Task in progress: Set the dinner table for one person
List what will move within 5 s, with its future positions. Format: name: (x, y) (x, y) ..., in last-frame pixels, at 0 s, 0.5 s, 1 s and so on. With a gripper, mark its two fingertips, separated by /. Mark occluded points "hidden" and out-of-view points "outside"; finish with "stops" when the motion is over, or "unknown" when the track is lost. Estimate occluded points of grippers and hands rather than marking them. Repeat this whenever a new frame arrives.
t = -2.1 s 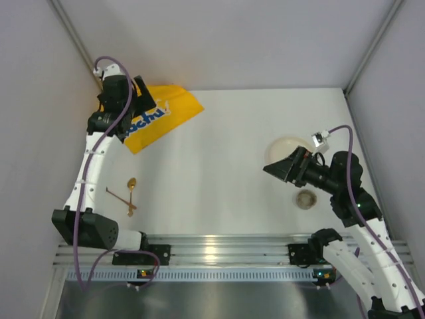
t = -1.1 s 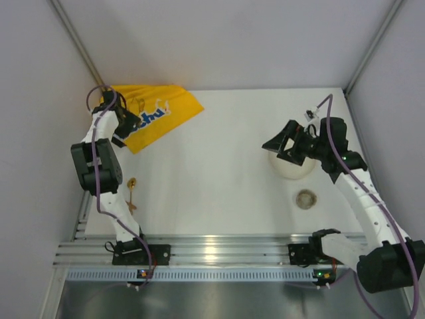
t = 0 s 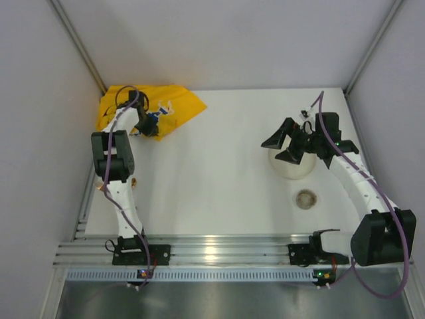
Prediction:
yellow Pikachu placemat: (151, 110) (167, 124) (167, 124) (167, 124) (193, 136) (214, 146) stops
white round plate: (291, 158) (291, 158) (291, 158) (291, 158) (294, 159) (297, 159) (297, 159) (297, 159) (284, 139) (255, 112) (209, 138)
robot's left gripper: (158, 134)/(158, 134) (212, 129)/(231, 118) (168, 133)/(187, 121) (167, 137)/(186, 132) (192, 143)/(211, 142) (218, 153)/(238, 155) (214, 138)/(236, 137) (197, 158)/(220, 157) (198, 153)/(221, 153) (187, 143)/(210, 138) (157, 156)/(179, 147)
robot's right gripper: (262, 145)/(276, 156) (264, 145)/(277, 155) (229, 137)/(244, 147) (235, 157)/(251, 166) (249, 157)/(265, 167) (256, 161)/(272, 171) (303, 152)/(321, 167) (316, 170)/(328, 185) (316, 166)/(316, 167) (270, 125)/(270, 125) (230, 144)/(230, 144)

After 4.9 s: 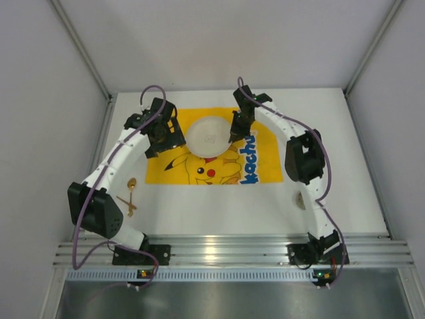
small grey cup: (305, 199) (305, 199) (305, 199) (305, 199) (307, 193) (312, 177) (271, 103) (258, 119) stops
robot's left gripper: (158, 155)/(180, 146) (155, 158)/(177, 149) (178, 151)/(200, 146) (199, 151)/(221, 149) (193, 155)/(215, 152) (187, 153)/(209, 150) (179, 147)/(201, 143) (144, 159)/(165, 148) (133, 172)/(153, 158) (114, 202)/(127, 183) (112, 206)/(122, 191)
robot's right gripper: (230, 142)/(231, 142) (225, 142)/(245, 147) (313, 162)/(335, 178) (306, 200)/(326, 216) (311, 205)/(320, 212) (316, 190)/(317, 191) (279, 106)/(280, 107) (259, 125)/(261, 126) (251, 117)/(268, 127) (253, 139)/(271, 148) (254, 142)/(272, 151)

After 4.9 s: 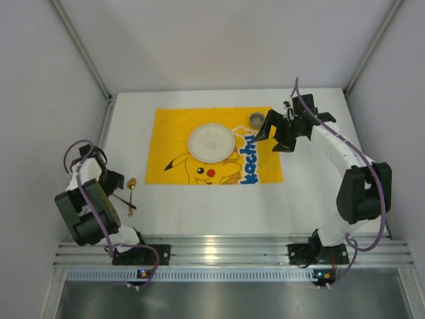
gold fork: (116, 195) (117, 194) (117, 193) (128, 173) (165, 134) (168, 144) stops
robot's left gripper: (112, 206)/(121, 190) (118, 197)/(120, 193) (118, 194)/(118, 194) (111, 176)/(111, 176) (168, 138)/(168, 138) (167, 145)/(167, 145) (165, 144)/(167, 145) (150, 137)/(165, 135) (129, 201)/(142, 192) (128, 197)/(137, 192) (132, 192)/(132, 192)
robot's right gripper: (254, 141)/(272, 150) (255, 147)/(273, 156) (256, 147)/(274, 156) (261, 145)/(279, 154) (278, 154)/(296, 165) (284, 159)/(302, 170) (283, 161)/(302, 171) (283, 164)/(301, 175) (281, 174)/(299, 185) (281, 177)/(299, 189) (283, 179)/(302, 191)

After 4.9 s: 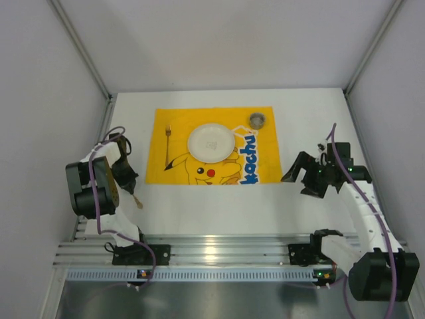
gold spoon: (131, 191) (142, 168) (170, 138) (204, 131) (213, 131) (242, 133) (253, 146) (248, 142) stops
robot's left gripper: (132, 193)/(132, 193) (144, 168)/(144, 168) (171, 137)/(171, 137) (209, 130)/(209, 130) (215, 131)/(215, 131) (210, 138)/(218, 128) (189, 144)/(204, 136) (184, 148)/(199, 142) stops
robot's right gripper: (283, 179)/(301, 191) (283, 168)/(301, 180) (240, 160)/(251, 170) (212, 144)/(220, 152) (217, 147)/(217, 147) (244, 141)/(244, 141) (253, 157)/(253, 157) (245, 149)/(245, 150) (243, 151)/(243, 151) (242, 151)/(248, 160) (245, 150)/(254, 160)

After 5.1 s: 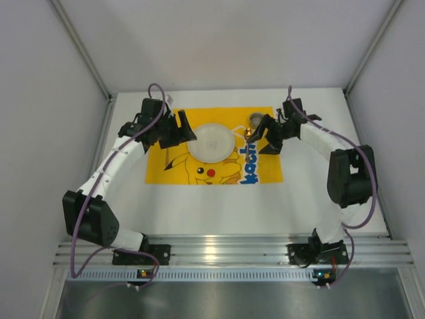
robot's left gripper: (179, 143)/(195, 138) (145, 158)/(165, 152) (139, 168)/(159, 163) (136, 160)/(153, 156) (138, 158)/(159, 155) stops
robot's right gripper: (247, 142)/(259, 152) (284, 127)/(309, 125) (289, 157)/(314, 153) (284, 158)/(309, 152) (275, 149)/(300, 147) (297, 161)/(321, 163) (301, 150)/(324, 153) (295, 149)/(318, 148) stops

